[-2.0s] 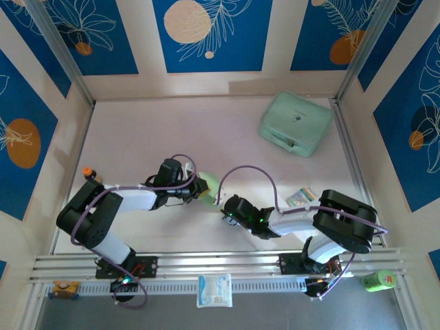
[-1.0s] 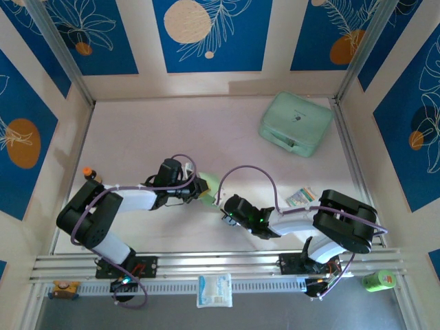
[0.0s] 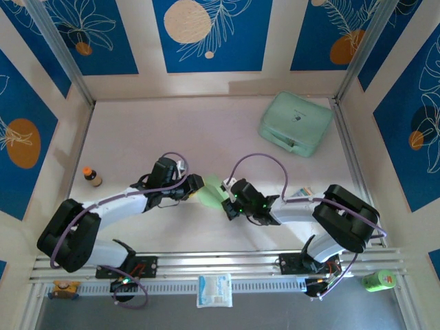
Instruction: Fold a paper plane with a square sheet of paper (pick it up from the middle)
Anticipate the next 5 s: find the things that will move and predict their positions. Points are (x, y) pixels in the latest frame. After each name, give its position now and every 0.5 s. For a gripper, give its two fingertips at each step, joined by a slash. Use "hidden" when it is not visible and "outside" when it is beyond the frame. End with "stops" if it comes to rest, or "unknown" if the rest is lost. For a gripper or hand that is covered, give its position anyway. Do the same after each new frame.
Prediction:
robot's left gripper: (198, 189)/(204, 184) (200, 190)/(205, 186) (204, 191)/(208, 187) (212, 190)/(214, 188) (216, 191)/(218, 190) stops

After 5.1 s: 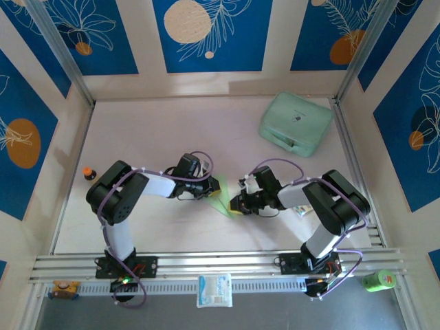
robot's right gripper: (228, 209)/(229, 210) (230, 211)/(230, 211) (230, 213)/(233, 214) (232, 214)/(233, 215) (234, 216)/(235, 216) (235, 218)/(236, 218) (236, 214)/(238, 215) (221, 202)/(222, 202) (225, 209)/(225, 209) (231, 215)/(231, 215) (240, 223)/(240, 223)

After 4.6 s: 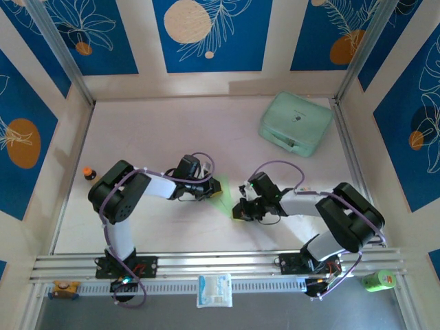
robot's left gripper: (221, 191)/(222, 191) (221, 191)/(222, 191) (221, 191)/(222, 190) (221, 191)/(222, 190) (220, 192)/(220, 192) (226, 199)/(226, 199) (225, 194)/(225, 193) (219, 185)/(220, 185) (211, 175)/(212, 174) (207, 171)/(209, 170) (219, 187)/(221, 186)
robot's right gripper: (233, 217)/(233, 217) (240, 222)/(240, 222) (224, 199)/(224, 199) (226, 205)/(226, 205) (228, 205)/(228, 205) (228, 205)/(228, 205) (228, 205)/(228, 205) (228, 205)/(228, 205) (228, 205)/(228, 205) (228, 209)/(228, 209) (229, 209)/(229, 209)

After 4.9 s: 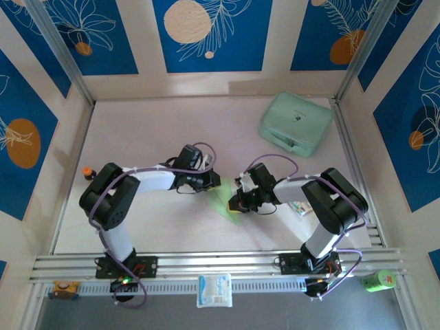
light green folded paper: (223, 197) (223, 198) (223, 199) (223, 199) (224, 200) (224, 200) (224, 200) (224, 200) (225, 199) (227, 194) (230, 188)
robot's right gripper: (229, 209)/(229, 209) (230, 209)/(230, 209) (224, 204)/(224, 204) (232, 214)/(232, 214) (242, 225)/(242, 225) (241, 223)/(247, 226) (240, 223)/(245, 225) (238, 219)/(242, 222) (236, 210)/(240, 213) (235, 207)/(237, 209) (238, 204)/(238, 204)

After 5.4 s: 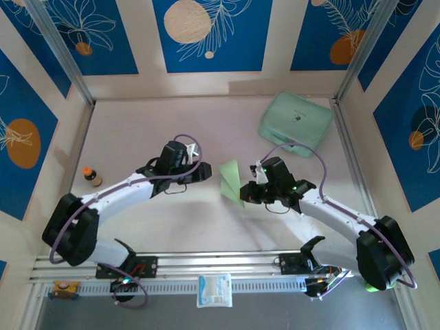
light green folded paper: (232, 184) (233, 178) (226, 183) (221, 195) (220, 197) (221, 196) (224, 193) (224, 193) (225, 194) (226, 196) (227, 198)
robot's left gripper: (207, 172)/(211, 171) (173, 170)/(194, 168) (153, 177)/(175, 170) (150, 184)/(172, 174) (171, 184)/(187, 177) (177, 185)/(191, 178) (185, 185)/(194, 180) (211, 183)/(213, 182) (218, 183)/(219, 183) (219, 191)/(220, 191) (220, 192)/(220, 192)
robot's right gripper: (240, 195)/(240, 195) (249, 187)/(249, 187) (240, 195)/(241, 194) (220, 207)/(227, 203) (226, 201)/(227, 201) (226, 206)/(227, 206) (223, 202)/(223, 202) (233, 191)/(235, 192) (239, 191)/(242, 193) (239, 193)/(244, 197) (237, 196)/(242, 200)

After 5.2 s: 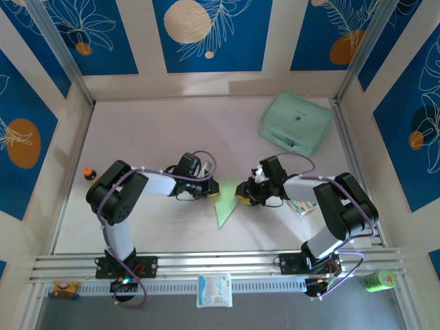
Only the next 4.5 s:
light green folded paper: (227, 199) (227, 199) (227, 199) (226, 198) (232, 193) (234, 195) stops
robot's left gripper: (220, 192)/(220, 192) (220, 192)/(220, 192) (220, 192)/(220, 192) (219, 193)/(221, 192) (219, 191)/(225, 191) (227, 209)/(236, 213) (225, 209)/(233, 215) (224, 208)/(229, 212) (224, 209)/(227, 212) (225, 209)/(226, 210)
robot's right gripper: (236, 195)/(240, 198) (234, 191)/(238, 194) (232, 190)/(235, 193) (234, 190)/(234, 190) (242, 187)/(242, 187) stops

